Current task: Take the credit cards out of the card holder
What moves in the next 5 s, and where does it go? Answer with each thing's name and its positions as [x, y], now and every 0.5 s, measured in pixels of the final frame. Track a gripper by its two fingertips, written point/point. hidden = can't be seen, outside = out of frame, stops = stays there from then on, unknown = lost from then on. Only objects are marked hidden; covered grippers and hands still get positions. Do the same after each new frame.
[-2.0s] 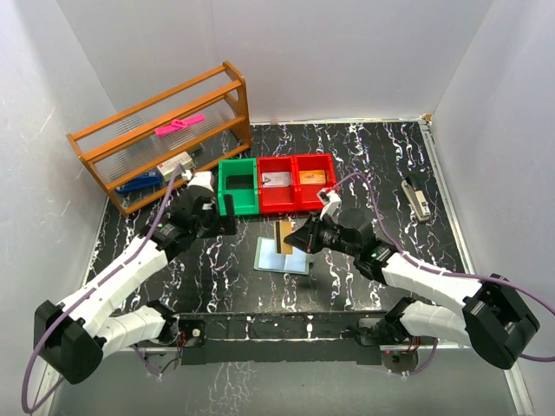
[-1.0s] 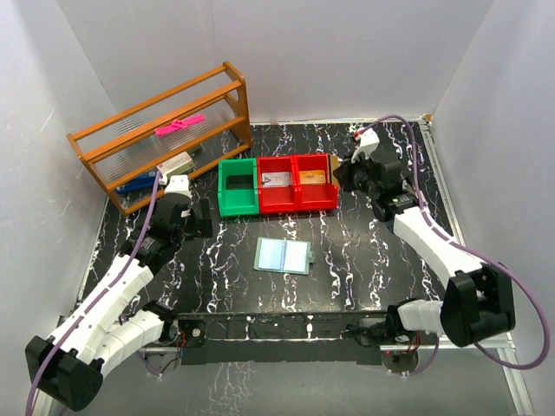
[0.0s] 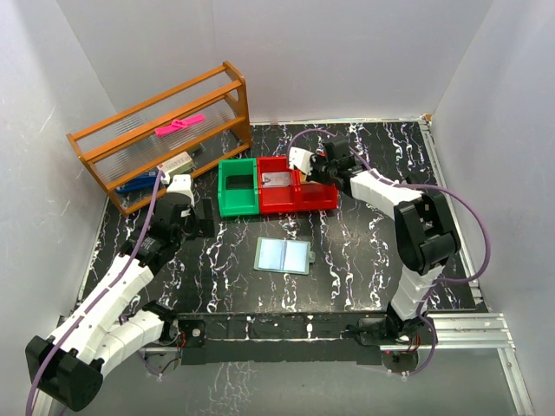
robot's left gripper: [177, 221]/[210, 221] [178, 222]/[211, 221] [181, 222]/[214, 223] [184, 224]/[216, 225] [184, 224]/[216, 225] [185, 225]/[217, 226] [186, 225]/[218, 226] [188, 225]/[220, 227] [189, 226]/[221, 229] [222, 231]/[248, 231] [254, 251]/[275, 249]
robot's right gripper: [317, 173]/[318, 171] [315, 169]/[316, 166] [313, 174]/[313, 172] [312, 178]/[313, 169] [311, 180]/[314, 168] [309, 182]/[313, 169] [306, 180]/[312, 167] [309, 153]/[332, 148] [280, 246]/[296, 249] [289, 259]/[305, 262] [294, 259]/[309, 263]

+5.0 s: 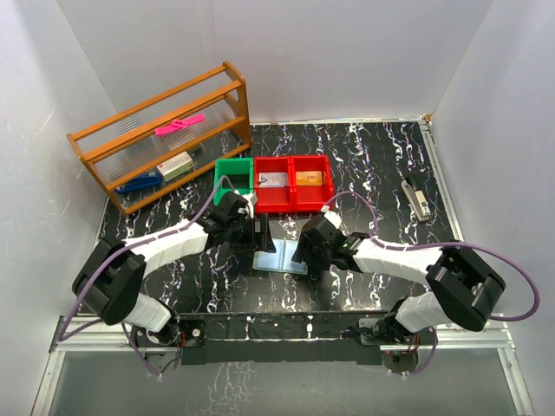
robot's left gripper: [254, 252]/[275, 250] [257, 259]/[267, 258] [257, 259]/[265, 258] [257, 259]/[265, 258] [257, 259]/[265, 259] [262, 263]/[267, 263] [267, 257]/[268, 257] [267, 259]/[268, 259] [253, 247]/[260, 248] [219, 234]/[244, 231] [186, 223]/[220, 216]
robot's right gripper: [294, 258]/[309, 263] [292, 258]/[307, 262] [293, 259]/[307, 262] [288, 249]/[302, 253] [291, 256]/[305, 261] [284, 258]/[289, 259] [285, 259]/[287, 259] [284, 258]/[286, 259] [287, 243]/[303, 247] [267, 257]/[277, 258] [265, 212]/[295, 208]

